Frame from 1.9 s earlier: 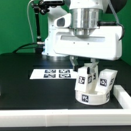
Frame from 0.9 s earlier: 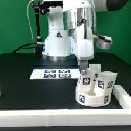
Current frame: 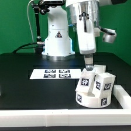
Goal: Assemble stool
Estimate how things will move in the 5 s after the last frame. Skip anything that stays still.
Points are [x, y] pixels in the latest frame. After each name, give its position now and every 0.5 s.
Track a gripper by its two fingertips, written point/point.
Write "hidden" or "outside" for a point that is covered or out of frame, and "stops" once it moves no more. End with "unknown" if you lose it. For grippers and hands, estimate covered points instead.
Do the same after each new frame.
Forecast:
white stool leg: [86, 82] [86, 82] [86, 82] [86, 82] [86, 82] [86, 82] [86, 82] [86, 82] [86, 82] [85, 82] [83, 82]
white stool leg: [104, 86] [104, 86] [104, 86] [104, 86] [104, 86] [104, 86] [104, 86] [104, 86] [104, 86] [103, 86] [97, 88]
gripper: [89, 67]/[90, 70] [82, 69]/[94, 70] [80, 69]/[101, 69] [77, 69]/[101, 69] [77, 70]/[99, 67] [75, 71]/[94, 68] [76, 71]/[86, 68] [80, 75]/[83, 70] [82, 77]/[83, 74] [80, 76]/[84, 74] [77, 76]/[84, 74]

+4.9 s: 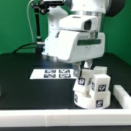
round white stool seat: [92, 99] [88, 99] [88, 99] [89, 100] [89, 100] [90, 101] [90, 101] [89, 101] [88, 101] [88, 103] [88, 103]
white stool leg: [84, 82] [80, 82] [81, 83] [79, 83] [79, 83] [79, 83] [80, 83] [82, 82] [84, 82] [86, 82] [86, 82]
white stool leg: [100, 87] [86, 89] [86, 89] [87, 90] [86, 90] [85, 90] [82, 89] [77, 89] [74, 88] [75, 89] [75, 89]
white stool leg: [99, 80] [101, 82] [101, 82] [102, 83] [103, 83] [104, 84] [105, 85] [104, 86] [102, 87] [103, 90] [103, 90]
gripper: [78, 76]/[84, 74] [74, 75]/[84, 74] [74, 75]/[86, 75] [75, 75]/[86, 77] [77, 75]/[86, 77] [79, 75]/[86, 77] [82, 75]/[85, 77] [86, 74]/[85, 77] [90, 74]/[84, 77] [96, 68]/[88, 73] [93, 66]/[93, 71]

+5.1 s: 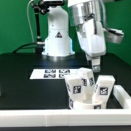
white stool leg: [75, 89] [75, 89] [75, 89] [75, 89] [75, 89] [75, 89] [75, 89] [75, 89] [74, 89] [73, 89] [72, 89]
gripper: [92, 66]/[96, 71] [87, 67]/[104, 69] [83, 68]/[106, 68] [84, 68]/[108, 66] [81, 69]/[103, 65] [86, 71]/[99, 66] [82, 74]/[94, 69] [84, 74]/[90, 71] [82, 74]/[89, 71] [81, 73]/[90, 72] [80, 73]/[92, 72]

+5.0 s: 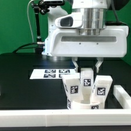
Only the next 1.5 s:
round white stool seat: [86, 103] [83, 102] [82, 102] [81, 102]
white stool leg: [72, 89] [68, 87] [67, 86] [66, 86]
white stool leg: [101, 90] [94, 91] [92, 91] [90, 92]
gripper: [80, 73]/[92, 72] [82, 72]/[94, 73] [83, 72]/[94, 73] [80, 70]/[98, 72]

